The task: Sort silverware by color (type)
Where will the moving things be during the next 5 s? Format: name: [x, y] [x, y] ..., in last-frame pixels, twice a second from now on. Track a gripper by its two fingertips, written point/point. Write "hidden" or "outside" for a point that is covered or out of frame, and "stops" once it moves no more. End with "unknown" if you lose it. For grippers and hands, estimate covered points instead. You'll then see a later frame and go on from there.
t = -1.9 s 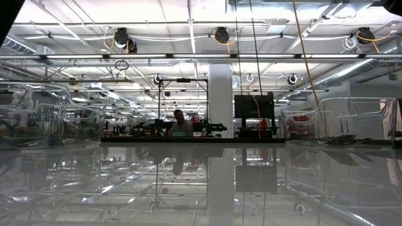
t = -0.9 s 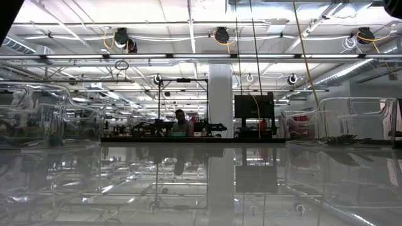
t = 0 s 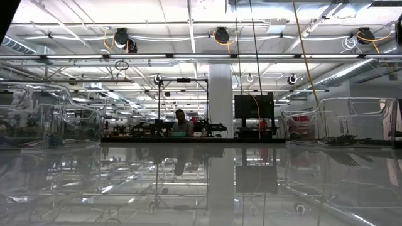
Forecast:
robot's left gripper: outside outside outside outside outside outside outside [67, 2]/[67, 2] outside outside [70, 22]/[70, 22]
robot's right gripper: outside outside outside outside outside outside outside outside outside outside [366, 15]/[366, 15]

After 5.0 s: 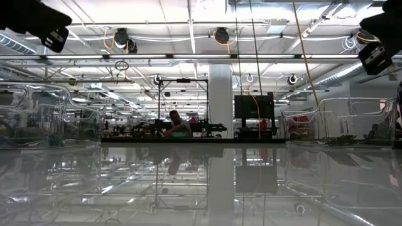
robot's left gripper: [70, 22]/[70, 22] [73, 36]/[73, 36] [85, 46]/[85, 46] [97, 59]/[97, 59] [99, 62]/[99, 62] [100, 63]/[100, 63] [94, 58]/[94, 58] stops
robot's right gripper: [366, 15]/[366, 15] [353, 32]/[353, 32] [343, 41]/[343, 41] [335, 49]/[335, 49] [328, 58]/[328, 58] [325, 62]/[325, 62] [328, 57]/[328, 57] [330, 56]/[330, 56] [323, 53]/[323, 53] stops

